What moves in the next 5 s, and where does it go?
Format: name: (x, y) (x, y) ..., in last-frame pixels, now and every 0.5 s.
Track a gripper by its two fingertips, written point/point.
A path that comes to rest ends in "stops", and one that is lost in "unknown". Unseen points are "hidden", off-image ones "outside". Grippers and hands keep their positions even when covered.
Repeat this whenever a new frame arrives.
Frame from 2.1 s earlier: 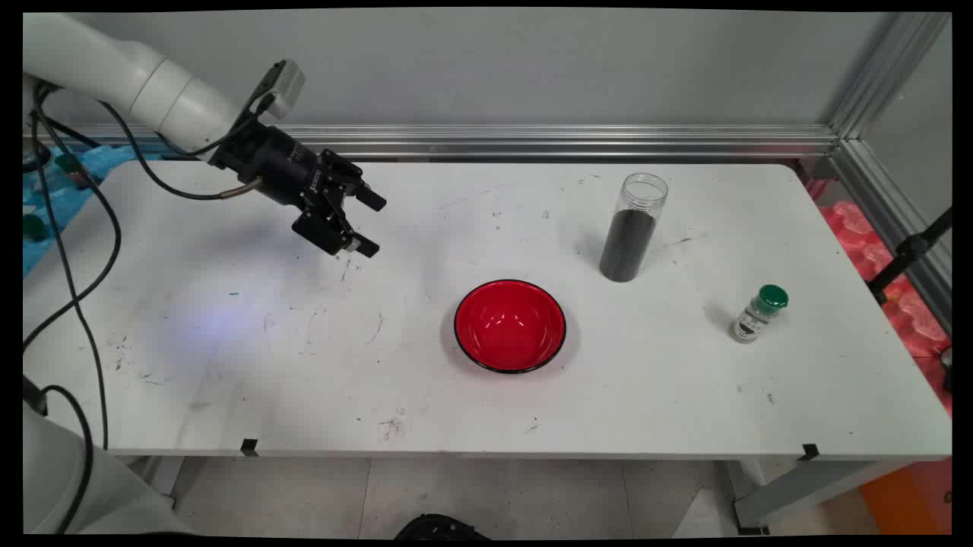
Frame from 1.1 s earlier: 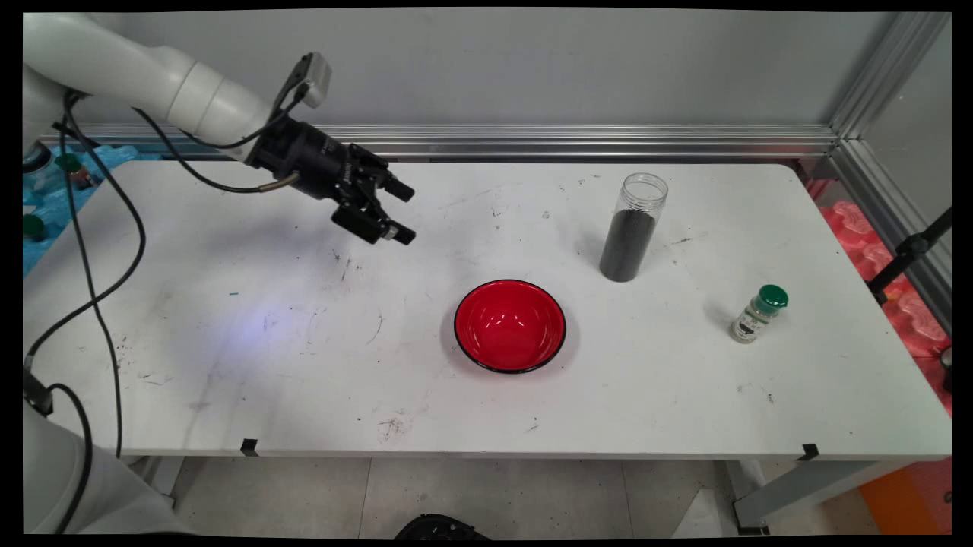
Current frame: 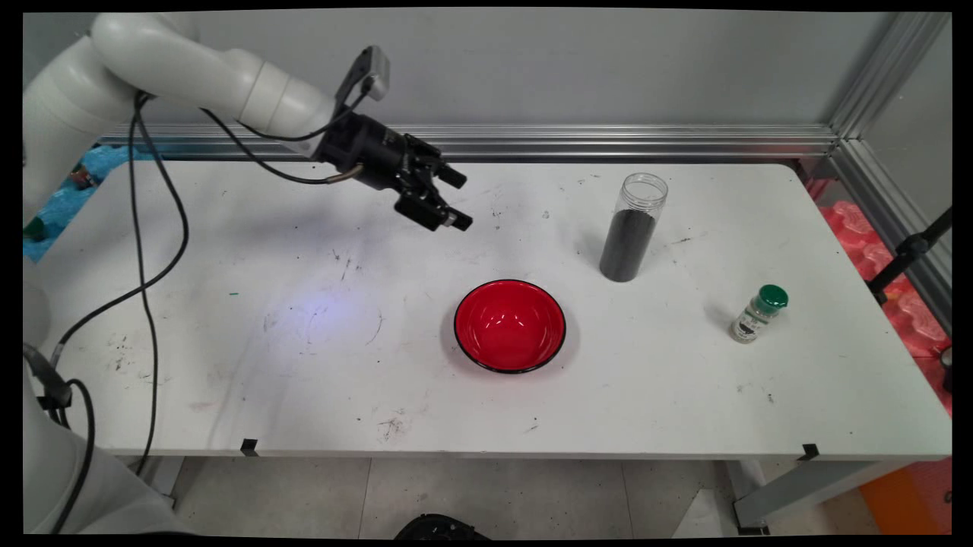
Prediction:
black two-finger gripper: (462, 182)/(468, 223) (490, 177)/(499, 218) (516, 179)/(524, 220) (541, 183)/(548, 224) (563, 190)/(571, 231) (579, 200)/(586, 241) (593, 208)/(600, 249) (607, 214)/(614, 254) (620, 221)/(626, 259) (626, 225)/(632, 261) (629, 227)/(635, 261)

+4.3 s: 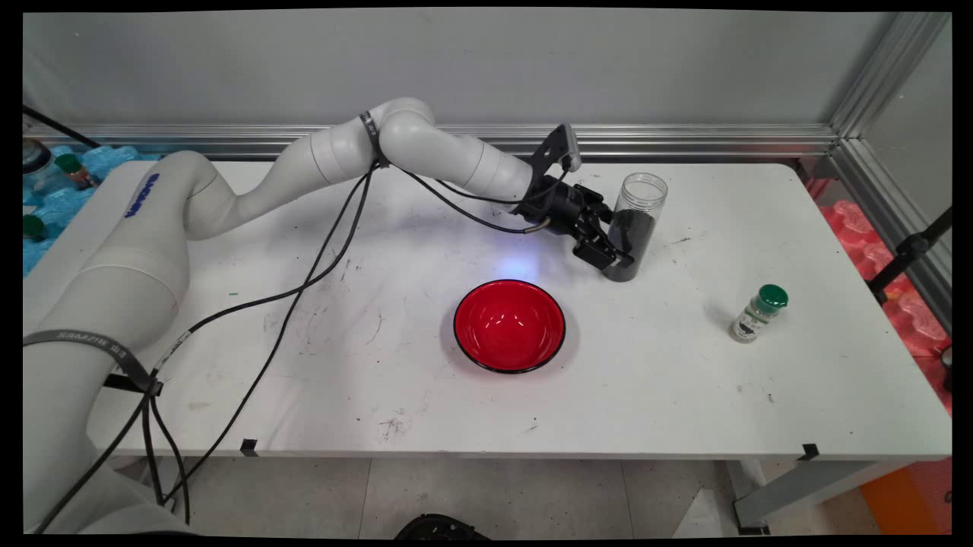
clear jar of dark granules: (632, 228) (633, 228) (634, 229) (633, 229) (631, 226) (627, 209) (620, 187) (601, 169) (581, 152) (559, 148) (544, 155)
black two-finger gripper: (625, 223)/(631, 261) (628, 226)/(634, 261) (630, 229)/(636, 260) (632, 230)/(638, 259) (629, 228)/(635, 257) (626, 210)/(632, 239) (619, 188)/(625, 217) (601, 172)/(605, 202) (582, 156)/(585, 188) (561, 152)/(561, 186) (546, 158)/(544, 191)

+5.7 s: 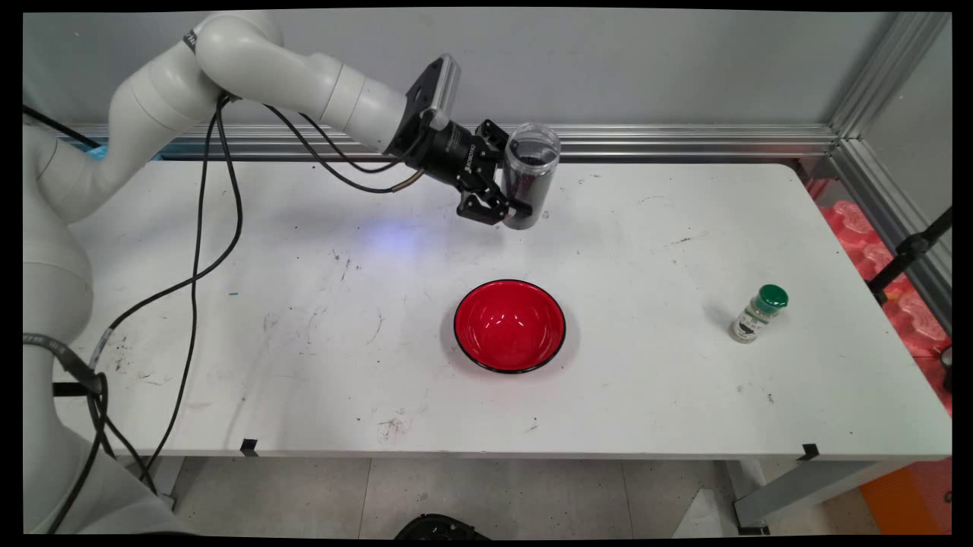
clear jar of dark granules: (528, 175) (521, 192) (514, 209) (511, 223) (512, 234) stops
black two-finger gripper: (534, 173)/(529, 211) (529, 185)/(520, 227) (528, 197)/(513, 239) (530, 209)/(509, 247) (534, 218)/(511, 249) (539, 222)/(514, 247) (542, 224)/(517, 244) (542, 226)/(519, 241) (543, 225)/(521, 237) (543, 223)/(522, 233) (544, 219)/(524, 229)

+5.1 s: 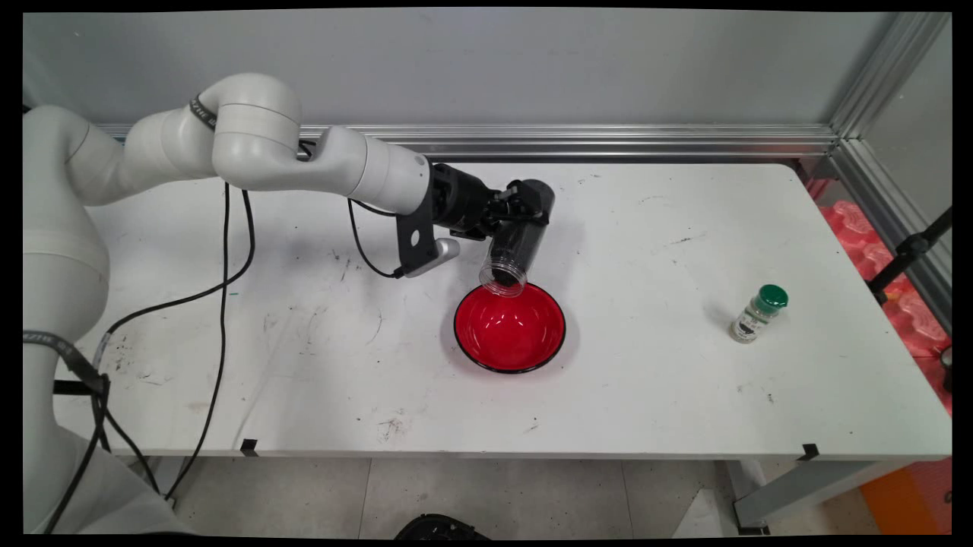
clear jar of dark granules: (517, 239) (518, 234) (520, 231) (522, 228) (525, 228) (528, 226) (531, 223) (533, 221) stops
black two-finger gripper: (544, 219)/(525, 228) (546, 216)/(526, 222) (547, 213)/(529, 217) (551, 211)/(532, 214) (554, 211)/(535, 212) (557, 210)/(538, 209) (559, 208)/(541, 207) (562, 206)/(543, 204) (564, 202)/(546, 201) stops

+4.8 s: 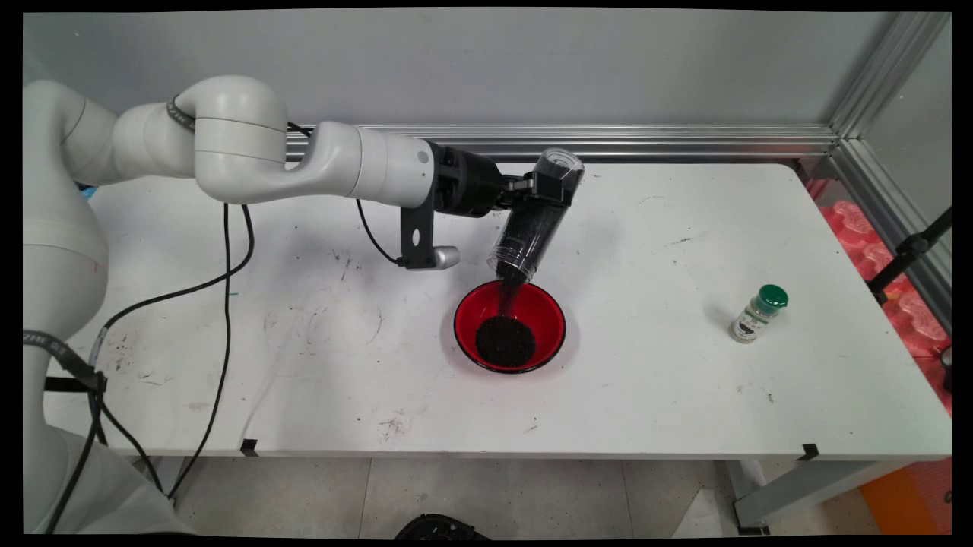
clear jar of dark granules: (538, 216) (538, 214) (537, 213) (535, 210) (535, 209) (536, 208) (541, 205) (551, 197) (566, 188) (585, 178) (605, 175)
black two-finger gripper: (567, 201)/(549, 199) (567, 198)/(549, 199) (566, 193)/(546, 199) (563, 187)/(543, 200) (561, 185)/(540, 205) (561, 183)/(540, 210) (563, 180)/(541, 215) (568, 173)/(548, 216) (577, 169)/(560, 215) (591, 170)/(578, 213) (608, 173)/(599, 211)

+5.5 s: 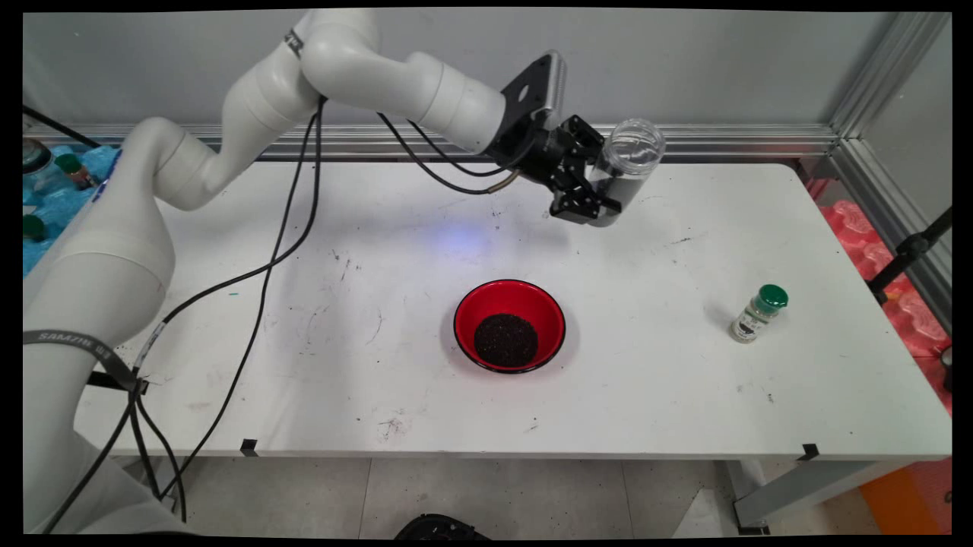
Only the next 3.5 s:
clear jar of dark granules: (623, 172) (635, 180) (648, 188) (654, 198) (655, 207) (655, 214) stops
black two-finger gripper: (623, 175)/(619, 210) (634, 185)/(631, 217) (645, 196)/(643, 225) (651, 206)/(651, 231) (652, 214)/(652, 239) (652, 222)/(652, 245) stops

